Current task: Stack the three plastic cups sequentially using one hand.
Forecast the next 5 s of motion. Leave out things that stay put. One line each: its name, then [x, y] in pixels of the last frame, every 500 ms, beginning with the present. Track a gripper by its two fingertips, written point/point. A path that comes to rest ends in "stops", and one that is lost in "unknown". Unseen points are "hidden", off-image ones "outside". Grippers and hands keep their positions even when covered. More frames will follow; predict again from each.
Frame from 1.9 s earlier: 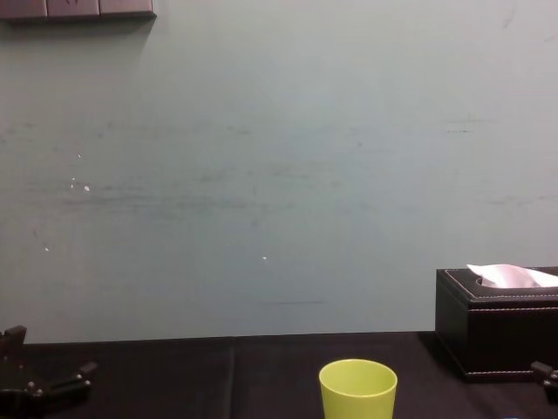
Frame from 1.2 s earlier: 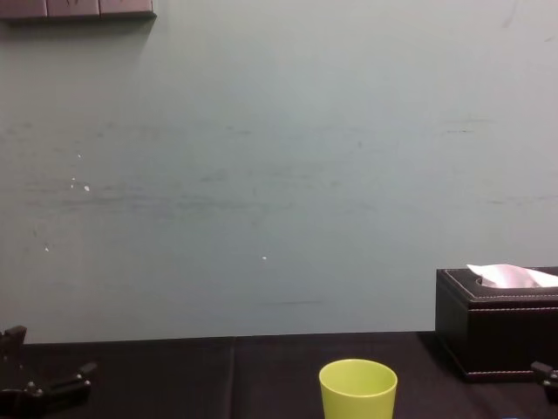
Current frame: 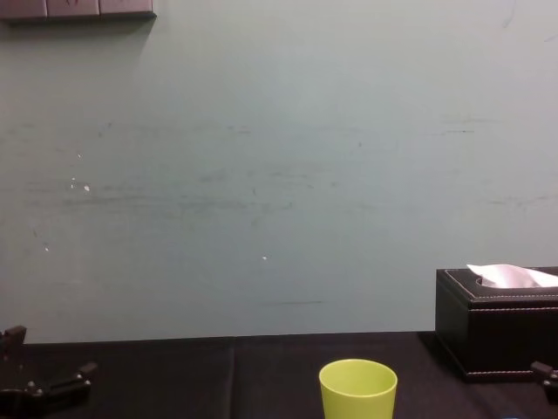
right gripper: [534, 368]/[556, 336] [547, 354]/[556, 325] outside outside outside outside outside outside outside outside outside

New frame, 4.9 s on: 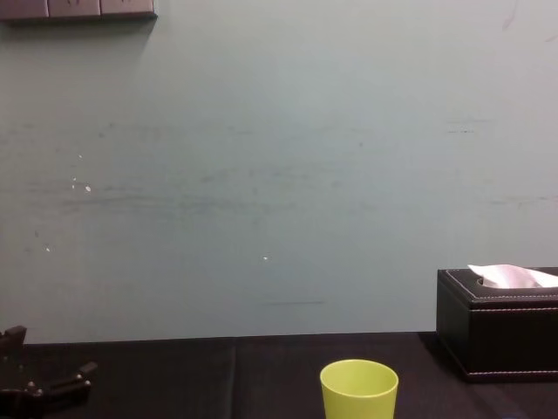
blue plastic cup: [523, 417] [519, 417] [515, 417] [471, 382] [416, 335] [380, 311] [373, 321] [365, 331] [362, 341] [364, 351] [361, 379]
right gripper: outside outside outside outside outside [355, 305]/[384, 278] [348, 316]/[377, 288] [341, 327]/[370, 299] [338, 338]/[366, 309] [340, 348]/[369, 319] [338, 354]/[378, 320]

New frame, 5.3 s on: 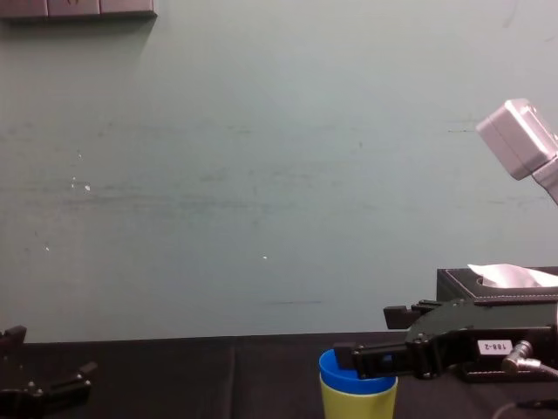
right gripper: [336, 356]/[386, 318] [358, 351]/[407, 311] [389, 353]/[434, 315] [452, 379]/[488, 361] outside outside outside outside outside outside outside

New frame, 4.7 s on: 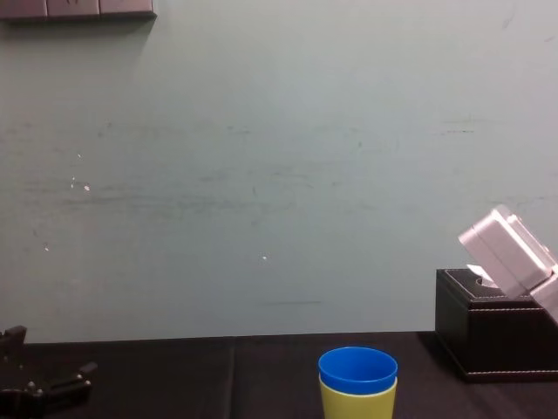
purple plastic cup: hidden hidden [355, 417] [372, 345] [378, 299] [370, 309] [365, 320] [362, 342] [360, 373] [358, 392] [358, 392]
right gripper: outside outside [331, 417]/[360, 402] [349, 344]/[378, 315] [356, 294]/[385, 269] [348, 304]/[376, 278] [344, 314]/[371, 288] [341, 321]/[373, 294] [339, 327]/[381, 299] [355, 327]/[403, 299] [398, 318]/[448, 290]

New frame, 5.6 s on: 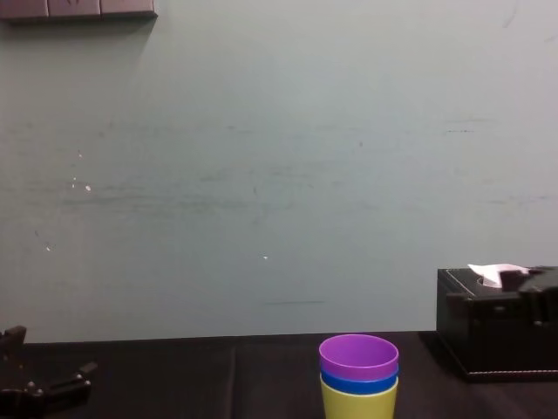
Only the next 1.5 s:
right gripper: [449, 306]/[502, 280] [486, 338]/[540, 313] [490, 344]/[546, 319] [489, 343]/[545, 318]

